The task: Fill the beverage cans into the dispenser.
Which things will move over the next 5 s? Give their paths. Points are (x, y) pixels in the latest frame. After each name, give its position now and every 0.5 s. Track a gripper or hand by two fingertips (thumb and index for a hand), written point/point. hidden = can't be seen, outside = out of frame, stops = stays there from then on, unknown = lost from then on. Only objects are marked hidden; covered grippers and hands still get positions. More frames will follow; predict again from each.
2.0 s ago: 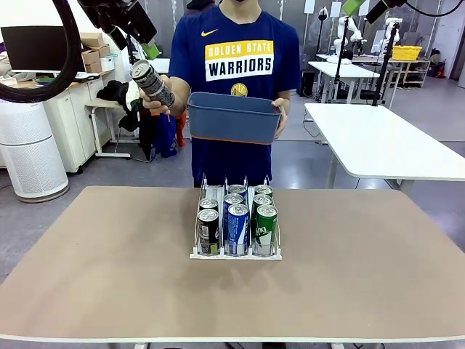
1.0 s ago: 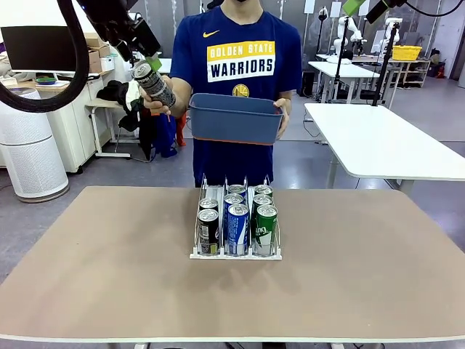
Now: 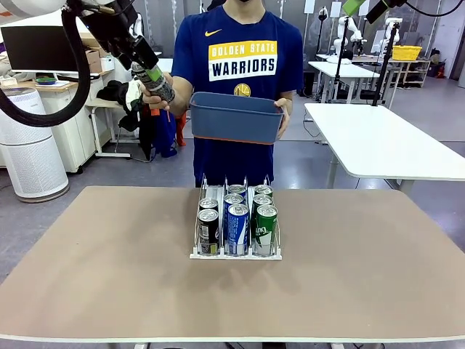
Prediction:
hand on the left: (164, 74)/(150, 95) (164, 74)/(149, 95) (163, 74)/(148, 95) (164, 76)/(150, 99) (162, 77)/(148, 98) (161, 77)/(148, 99) (161, 78)/(148, 100) (161, 79)/(148, 100) (161, 79)/(148, 100) (171, 68)/(121, 102) (165, 82)/(127, 117)
hand on the right: (275, 103)/(279, 132) (275, 103)/(279, 132) (275, 103)/(279, 132) (277, 102)/(281, 131) (275, 101)/(278, 130) (273, 101)/(276, 131) (271, 101)/(275, 130) (269, 100)/(273, 129) (267, 99)/(271, 128) (258, 100)/(262, 128) (264, 100)/(267, 129)
robot's left gripper: (156, 79)/(132, 68) (160, 83)/(136, 73) (161, 83)/(139, 74) (160, 84)/(145, 78) stops

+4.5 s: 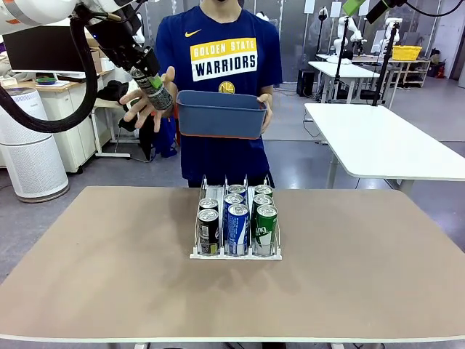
gray patterned beverage can: (152, 88) (152, 88) (162, 101) (171, 115) (179, 128) (180, 130) (194, 148) (210, 182) (211, 202) (209, 218) (207, 234)
hand on the left: (171, 68)/(121, 102) (165, 82)/(127, 117) (178, 87)/(157, 121) (191, 93)/(188, 124) (199, 97)/(206, 127) (199, 97)/(206, 127) outside outside outside outside outside
hand on the right: (258, 100)/(262, 128) (264, 100)/(267, 129) (271, 101)/(275, 129) (278, 101)/(282, 129) (283, 102)/(287, 129) (282, 102)/(286, 129) (280, 102)/(283, 129) (279, 102)/(283, 129) (278, 101)/(282, 129) stops
robot's left gripper: (157, 85)/(142, 80) (157, 85)/(142, 80) (157, 85)/(142, 80) (177, 100)/(159, 95) (190, 125)/(169, 121) (189, 125)/(168, 121) (205, 144)/(184, 138) (223, 184)/(201, 174) (224, 192)/(202, 182) (226, 216)/(207, 204) (214, 237)/(199, 224)

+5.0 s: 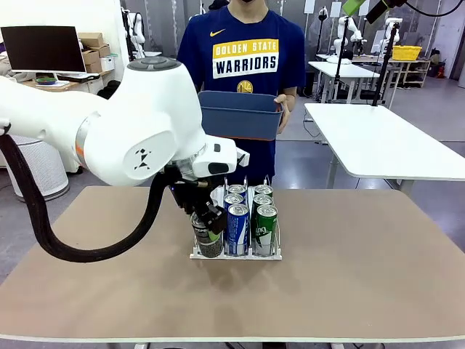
gray patterned beverage can: (207, 234) (207, 237) (208, 241) (205, 231) (208, 222) (206, 223) (207, 228) (208, 231) stops
black beverage can: (209, 220) (209, 220) (209, 220) (210, 216) hidden (210, 207) stops
robot's left gripper: (214, 237)/(199, 224) (217, 239)/(201, 226) (216, 245)/(199, 233) (212, 232)/(195, 223) (216, 220)/(199, 212) (212, 222)/(196, 214) (214, 230)/(198, 222) (215, 230)/(198, 223) (217, 233)/(197, 224) (219, 225)/(194, 215) (221, 223)/(193, 212)

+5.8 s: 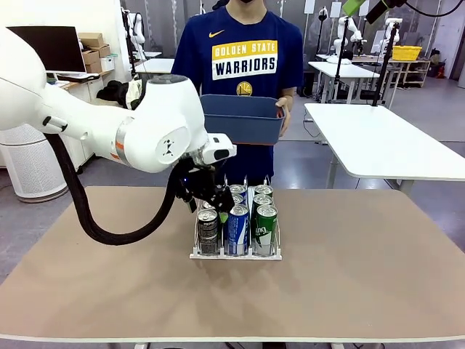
robot's left gripper: (224, 221)/(195, 211) (199, 186)/(170, 178) (166, 145)/(138, 141) (145, 98)/(116, 97) (129, 30)/(100, 30) (130, 23)/(100, 23) (131, 27)/(101, 26) (129, 2)/outside stops

